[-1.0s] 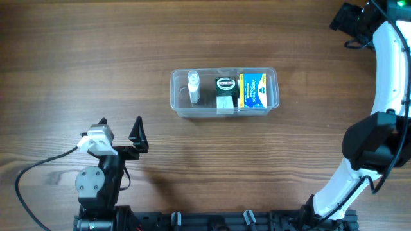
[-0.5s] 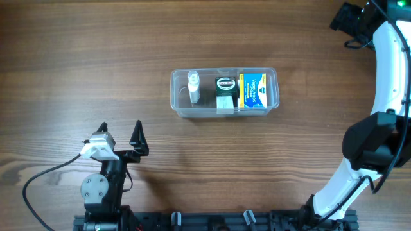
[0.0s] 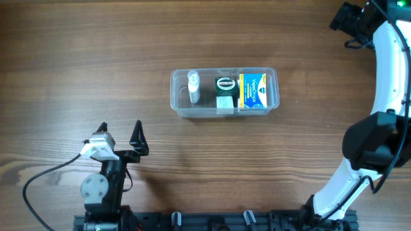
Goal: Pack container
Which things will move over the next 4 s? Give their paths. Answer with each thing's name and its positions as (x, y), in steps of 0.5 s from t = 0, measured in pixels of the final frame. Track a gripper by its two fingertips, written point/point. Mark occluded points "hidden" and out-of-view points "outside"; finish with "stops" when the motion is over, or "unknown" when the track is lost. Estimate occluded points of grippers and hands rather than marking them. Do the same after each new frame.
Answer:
robot's right gripper: (338, 24)/(369, 39) (338, 24)/(369, 39) (354, 5)/(388, 23) (336, 55)/(369, 68) (311, 102)/(346, 105) (310, 110)/(346, 112) (302, 116)/(334, 119) stops

